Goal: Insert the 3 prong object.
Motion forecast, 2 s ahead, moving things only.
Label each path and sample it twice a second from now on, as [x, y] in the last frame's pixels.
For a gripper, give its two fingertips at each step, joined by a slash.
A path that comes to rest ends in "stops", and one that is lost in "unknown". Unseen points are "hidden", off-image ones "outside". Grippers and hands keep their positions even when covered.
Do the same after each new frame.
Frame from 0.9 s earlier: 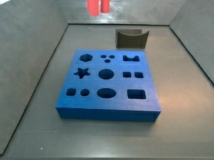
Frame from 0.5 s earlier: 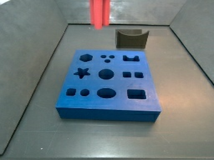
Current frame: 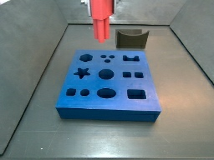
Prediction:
red three-prong peg: [101, 17] [101, 29] [105, 39] [110, 44] [108, 48]
robot gripper: [90, 16]/[114, 14] [91, 29]/[113, 27] [94, 40]/[116, 37] [100, 44]/[121, 42] [99, 49]/[119, 46]

